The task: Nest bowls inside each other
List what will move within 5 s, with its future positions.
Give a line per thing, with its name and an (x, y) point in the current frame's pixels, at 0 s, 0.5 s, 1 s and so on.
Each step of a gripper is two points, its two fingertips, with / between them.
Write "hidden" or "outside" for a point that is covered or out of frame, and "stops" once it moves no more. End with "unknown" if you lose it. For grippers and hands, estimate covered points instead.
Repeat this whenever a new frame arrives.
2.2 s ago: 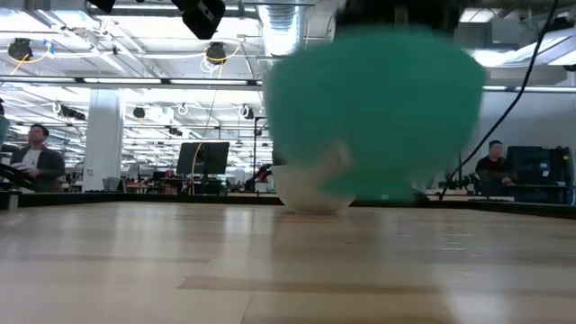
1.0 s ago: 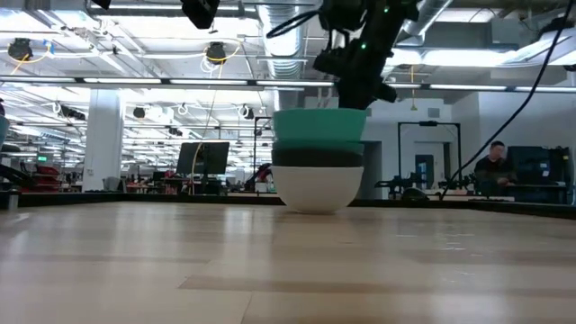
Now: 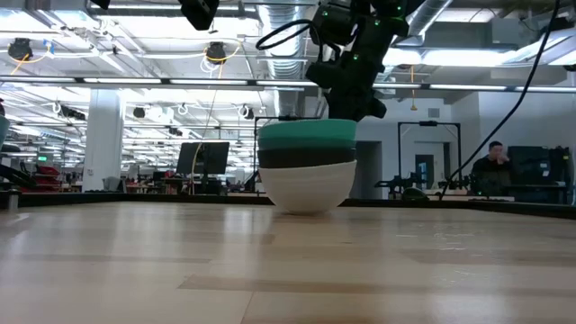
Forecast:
robot's right gripper: (328, 139)/(331, 141) (328, 131)/(331, 133) (352, 107)/(356, 110) (429, 44)/(430, 49) (550, 72)/(543, 76) outside outside outside outside outside outside

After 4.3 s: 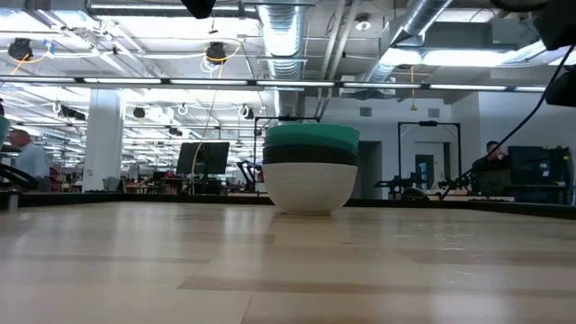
black bowl: hidden hidden hidden hidden hidden hidden hidden hidden hidden (506, 38) (373, 27)
robot's right gripper: outside outside outside outside outside outside outside outside outside (489, 84)/(489, 84) (374, 59)/(375, 60)

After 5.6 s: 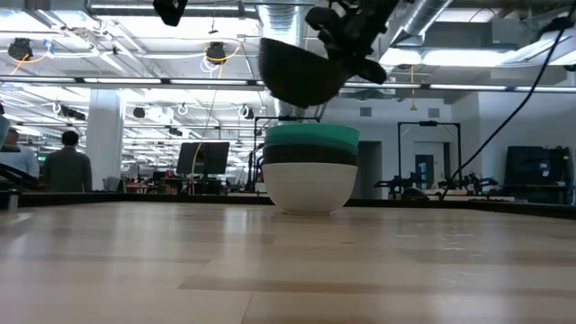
green bowl: (311, 152) (311, 152) (311, 152) (311, 152) (310, 153) (310, 153) (312, 151) (308, 151) (306, 149) (302, 146) (301, 145)
black bowl: (302, 74) (309, 86) (317, 91) (320, 105) (314, 132) (313, 134) (313, 121) (308, 122) (307, 125) (303, 125) (302, 136)
black bowl: (311, 172) (311, 172) (311, 172) (310, 172) (309, 171) (309, 171) (311, 171) (308, 172) (305, 170) (301, 168) (299, 167)
dark teal bowl: (311, 162) (311, 162) (311, 162) (311, 162) (310, 161) (310, 161) (311, 161) (308, 162) (306, 160) (302, 158) (300, 157)
robot's left gripper: outside (216, 5)/outside (216, 8)/(216, 1) (216, 10)/(216, 3) (216, 10)/(217, 3) (216, 10)/(216, 3) (216, 10)/(217, 3) (216, 10)/(217, 3) (216, 10)/(217, 3) (215, 12)/(216, 6) (205, 29)/(204, 20)
robot's right gripper: (322, 91)/(322, 91) (329, 99)/(330, 99) (342, 104)/(342, 104) (333, 116)/(334, 117) (326, 123)/(332, 127) (326, 124)/(336, 130) (331, 127)/(332, 127) (325, 136)/(327, 137) (316, 135)/(323, 140) (315, 109)/(324, 122) (347, 72)/(353, 84)

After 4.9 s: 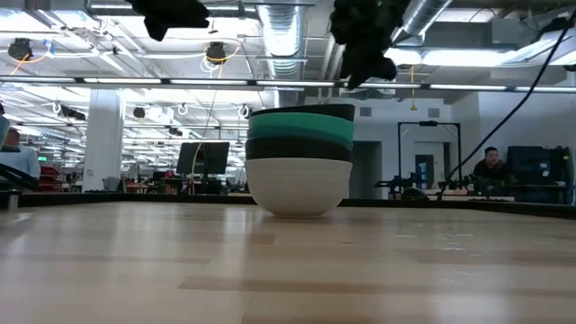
blue bowl: hidden hidden hidden hidden hidden hidden hidden hidden (65, 71) (198, 5) (245, 16)
robot's left gripper: (210, 24)/(210, 17) (168, 45)/(164, 32) (85, 47)/(72, 28) (28, 57)/outside (2, 80)/outside outside outside outside (54, 114)/(53, 114) (202, 12)/(202, 12) (262, 23)/(262, 23)
robot's right gripper: (341, 77)/(348, 89) (353, 83)/(357, 95) (355, 38)/(354, 53) outside outside outside outside outside outside outside outside

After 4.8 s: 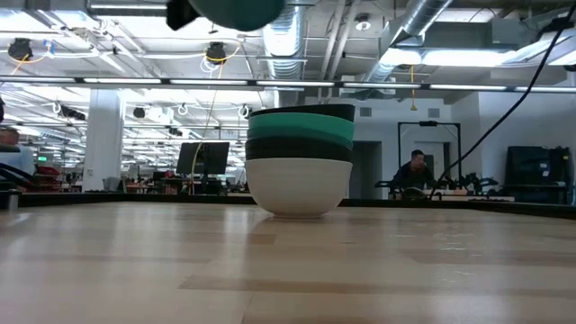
black bowl: (302, 136) (302, 134) (302, 132) (300, 128) stops
blue bowl: (236, 3) (258, 36) (281, 68) (295, 94) (296, 107) (297, 116) stops
robot's left gripper: (230, 15)/(230, 15) (283, 52)/(283, 52) (273, 92)/(273, 91) (273, 124)/(273, 124) (275, 120)/(277, 118) (283, 116)/(287, 111) (290, 110)/(295, 104) (298, 91)/(303, 84) (277, 47)/(280, 37) outside outside
robot's right gripper: outside outside outside outside/(391, 8) outside/(391, 7) outside/(391, 7) (384, 16)/(382, 28) (384, 29)/(384, 39) (363, 34)/(361, 48) outside outside

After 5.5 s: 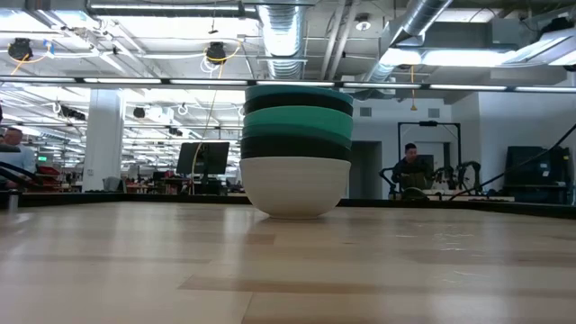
robot's left gripper: outside outside (150, 23)/(142, 11) (145, 37)/(135, 25) (144, 38)/(135, 26) (146, 38)/(137, 25) (147, 44)/(139, 32) (150, 52)/(143, 41) (152, 54)/(146, 43) (153, 62)/(146, 52) (145, 108)/(138, 103)
robot's right gripper: outside outside outside outside outside outside outside/(479, 13) (481, 29)/(465, 42) (475, 3)/(460, 16) (473, 33)/(458, 45) (488, 95)/(473, 103)

